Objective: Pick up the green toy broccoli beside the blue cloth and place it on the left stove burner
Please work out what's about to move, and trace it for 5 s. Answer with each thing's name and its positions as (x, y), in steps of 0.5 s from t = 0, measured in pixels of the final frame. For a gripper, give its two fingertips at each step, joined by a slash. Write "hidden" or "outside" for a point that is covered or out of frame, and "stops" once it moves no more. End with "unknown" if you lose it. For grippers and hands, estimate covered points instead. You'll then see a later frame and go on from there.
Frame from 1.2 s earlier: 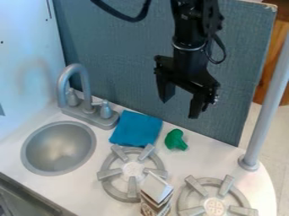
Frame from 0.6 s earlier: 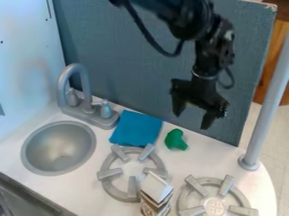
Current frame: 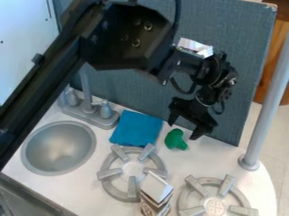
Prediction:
green toy broccoli: (176, 140) (175, 140) (174, 140) (172, 139) (172, 139) (172, 139) (171, 124) (143, 101) (109, 114) (122, 135) (135, 156)
black robot gripper: (170, 125)/(192, 139) (155, 120)/(177, 134) (155, 125)/(177, 138) (155, 131)/(178, 141) (157, 135)/(179, 144) (160, 137)/(179, 145) (161, 124)/(177, 128) (132, 101)/(149, 103) (98, 113)/(114, 116) (111, 132)/(127, 137) (124, 152)/(140, 159)

